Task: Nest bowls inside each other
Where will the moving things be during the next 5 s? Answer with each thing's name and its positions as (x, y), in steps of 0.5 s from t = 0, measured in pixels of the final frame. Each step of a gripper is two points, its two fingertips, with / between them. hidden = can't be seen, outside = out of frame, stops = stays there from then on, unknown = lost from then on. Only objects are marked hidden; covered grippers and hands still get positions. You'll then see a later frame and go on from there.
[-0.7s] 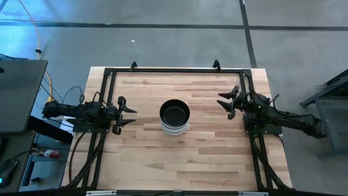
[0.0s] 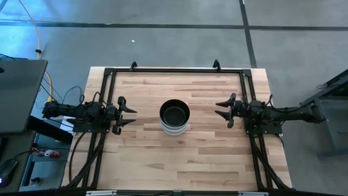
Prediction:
robot's right gripper: (214, 110)/(215, 104) (214, 114)/(214, 108) (214, 116)/(214, 110) (214, 121)/(214, 114) stops

